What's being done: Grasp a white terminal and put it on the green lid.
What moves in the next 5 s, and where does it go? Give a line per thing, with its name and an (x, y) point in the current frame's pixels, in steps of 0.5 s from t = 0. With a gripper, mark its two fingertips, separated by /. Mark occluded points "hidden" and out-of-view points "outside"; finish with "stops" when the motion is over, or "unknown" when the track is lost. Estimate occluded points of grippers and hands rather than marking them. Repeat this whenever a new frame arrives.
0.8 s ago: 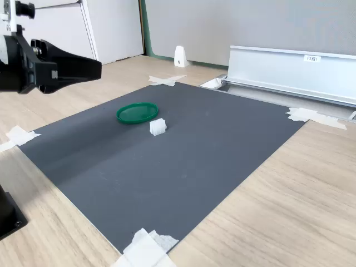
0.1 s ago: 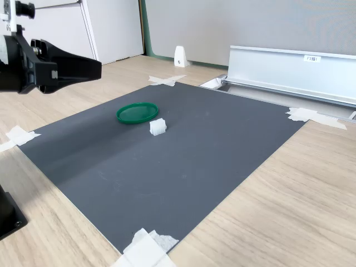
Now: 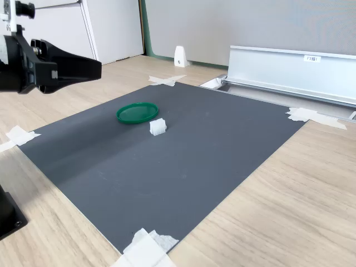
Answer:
gripper: (95, 70)/(95, 70) (95, 70)/(95, 70) (94, 61)/(94, 61) (114, 28)/(114, 28) (125, 66)/(125, 66) (133, 92)/(145, 93) (138, 99)/(169, 104) (150, 112)/(180, 117) (155, 116)/(184, 124) (151, 117)/(179, 127) (150, 117)/(179, 127)

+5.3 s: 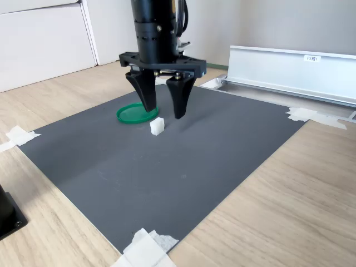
white terminal block: (157, 126) (157, 126) (157, 126) (157, 126) (153, 122) (139, 106) (137, 106) stops
gripper: (151, 106)/(181, 114) (148, 102)/(178, 110) (143, 108)/(173, 115) (143, 121)/(172, 130) (153, 128)/(161, 131) (129, 105)/(133, 106) (134, 107)/(138, 107) (128, 105)/(144, 107) (124, 86)/(145, 88) (134, 46)/(137, 46) (98, 80)/(100, 81)

